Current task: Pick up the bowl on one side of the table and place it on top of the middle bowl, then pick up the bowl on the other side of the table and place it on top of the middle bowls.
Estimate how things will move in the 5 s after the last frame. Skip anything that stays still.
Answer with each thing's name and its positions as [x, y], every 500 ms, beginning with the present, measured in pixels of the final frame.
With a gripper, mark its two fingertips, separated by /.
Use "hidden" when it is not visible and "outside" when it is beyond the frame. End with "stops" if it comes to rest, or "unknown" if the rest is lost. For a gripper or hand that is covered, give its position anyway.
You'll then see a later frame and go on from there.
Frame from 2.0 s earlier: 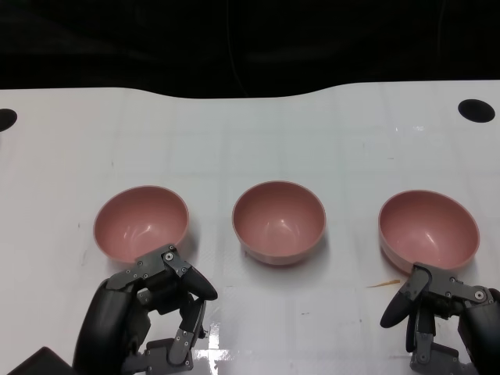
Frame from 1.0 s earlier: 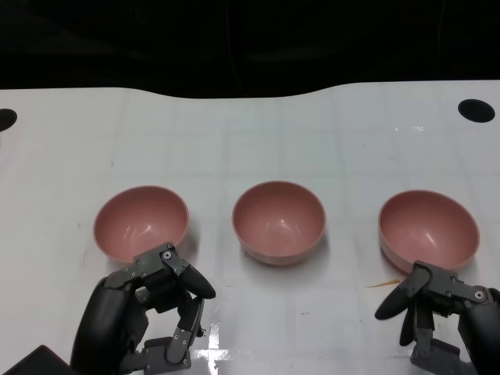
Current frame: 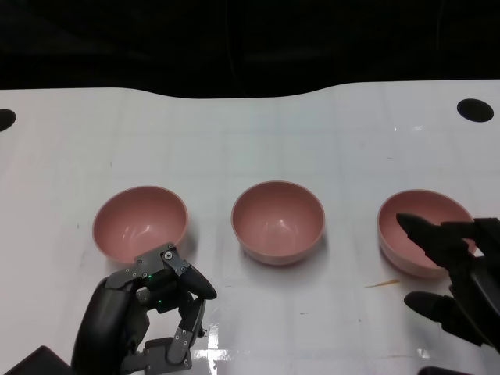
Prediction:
pink bowl: [428, 233] [428, 233] [424, 232] [413, 208] [374, 177] [310, 159] [279, 180] [276, 204] [282, 212] [285, 211] [287, 210]
left gripper: [200, 299]/[216, 297] [202, 300]/[217, 298] [201, 299]/[216, 297] [204, 299]/[219, 297] [208, 299]/[223, 297] stops
right gripper: [405, 299]/[397, 216] [410, 291]/[398, 220] [405, 289]/[391, 223] [389, 251]/[382, 211] [356, 216]/[350, 190] [311, 203]/[298, 176] [285, 222]/[271, 197] [281, 242]/[266, 221] [283, 254]/[268, 229] [279, 260]/[259, 214] [275, 265]/[250, 198]

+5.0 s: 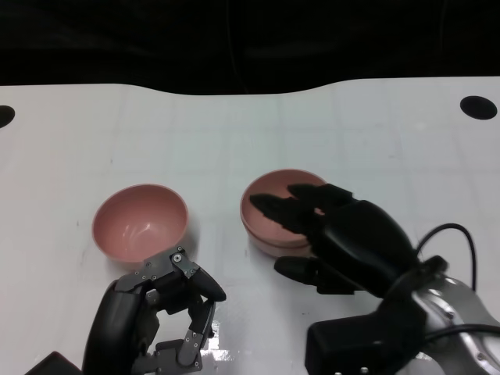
pink bowl: [141, 226] [139, 226] [138, 227] [139, 227] [140, 228] [141, 228] [131, 216] [175, 176] [265, 157] [326, 225] [315, 230]
left gripper: [210, 301]/[225, 298] [218, 300]/[227, 271] [225, 300]/[228, 245] [190, 289]/[200, 224] [155, 277]/[173, 203] [147, 273]/[166, 201] [148, 255]/[156, 236] [184, 228]/[183, 202] [251, 203]/[255, 181] [273, 225]/[281, 222] [270, 229]/[276, 231]
right gripper: [275, 265]/[250, 198] [337, 280]/[302, 241] [400, 296]/[355, 284] [406, 297]/[364, 301] [412, 298]/[373, 317] [414, 299]/[376, 322] [406, 295]/[369, 320] [406, 297]/[369, 321] [410, 298]/[372, 322] stops

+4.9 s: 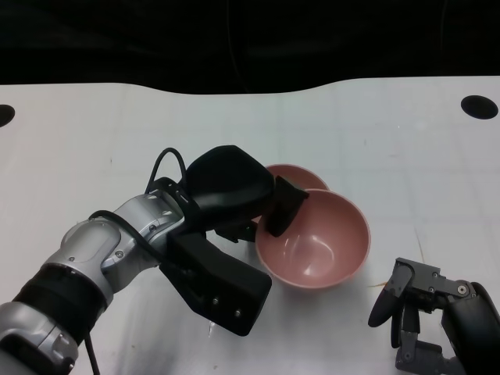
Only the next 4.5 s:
pink bowl: [313, 239] [323, 194] [327, 171] [301, 176] [291, 186] [286, 197] [283, 201] stops
left gripper: [267, 233]/[273, 235] [281, 211]/[290, 214] [278, 189]/[287, 187] [254, 186]/[261, 190] [246, 202]/[262, 172] [243, 222]/[270, 146] [237, 230]/[252, 152] [213, 245]/[217, 204] [188, 275]/[203, 268] [195, 287]/[211, 282]
right gripper: [409, 300]/[370, 324] [409, 300]/[370, 324] [409, 301]/[370, 325] [409, 301]/[370, 326] [409, 301]/[370, 326] [409, 300]/[370, 325] [405, 302]/[366, 326] [399, 302]/[360, 327] [405, 301]/[365, 325] [414, 301]/[374, 324]

